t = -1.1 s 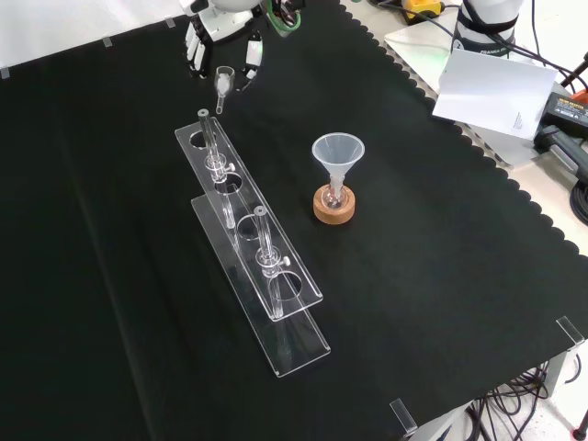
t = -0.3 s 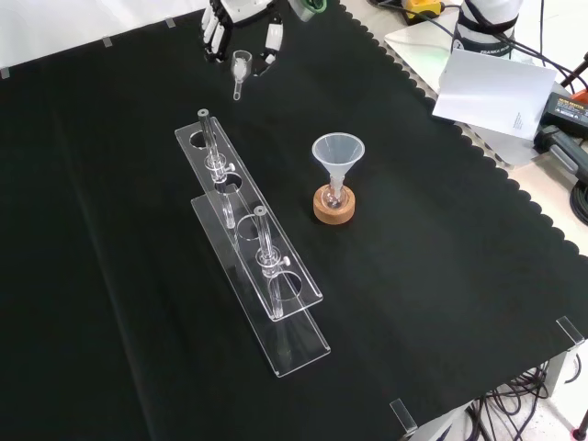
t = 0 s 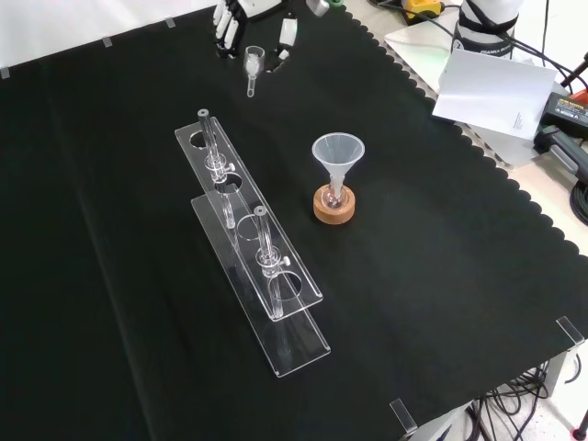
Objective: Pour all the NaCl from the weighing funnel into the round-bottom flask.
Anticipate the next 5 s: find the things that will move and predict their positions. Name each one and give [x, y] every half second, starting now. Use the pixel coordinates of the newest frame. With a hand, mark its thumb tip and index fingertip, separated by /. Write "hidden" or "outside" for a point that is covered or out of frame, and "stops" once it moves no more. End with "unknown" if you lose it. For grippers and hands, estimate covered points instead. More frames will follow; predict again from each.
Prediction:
glass weighing funnel: [253, 68] [281, 68] [311, 76] [326, 86] [330, 94] [333, 102] [333, 106] [330, 106] [326, 105] stops
five-fingered robot hand: [267, 72]/[235, 57] [295, 72]/[263, 58] [325, 77]/[293, 66] [339, 86]/[308, 77] [344, 93]/[312, 87] [345, 100]/[314, 96] [345, 103]/[315, 99] [342, 104]/[312, 101] [339, 103]/[309, 99] stops

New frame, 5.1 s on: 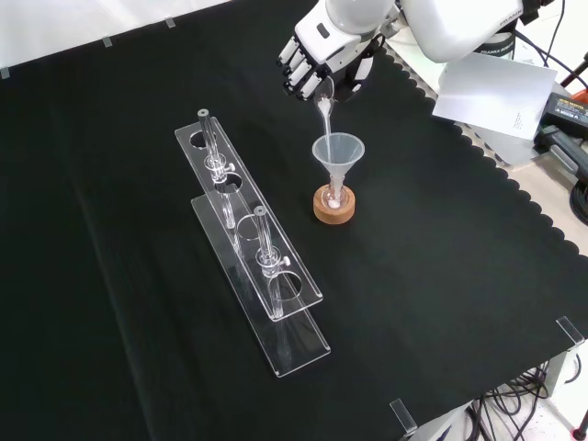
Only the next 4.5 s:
glass weighing funnel: [324, 103] [325, 102] [327, 103] [328, 103] [329, 103] [330, 104] [329, 102] [327, 96] [319, 82] [312, 72]
five-fingered robot hand: [337, 99]/[309, 97] [338, 98]/[309, 98] [340, 97]/[311, 99] [341, 97]/[312, 100] [342, 96]/[314, 102] [343, 96]/[315, 104] [342, 95]/[314, 101] [340, 91]/[310, 93] [332, 81]/[301, 76] [326, 73]/[293, 63]

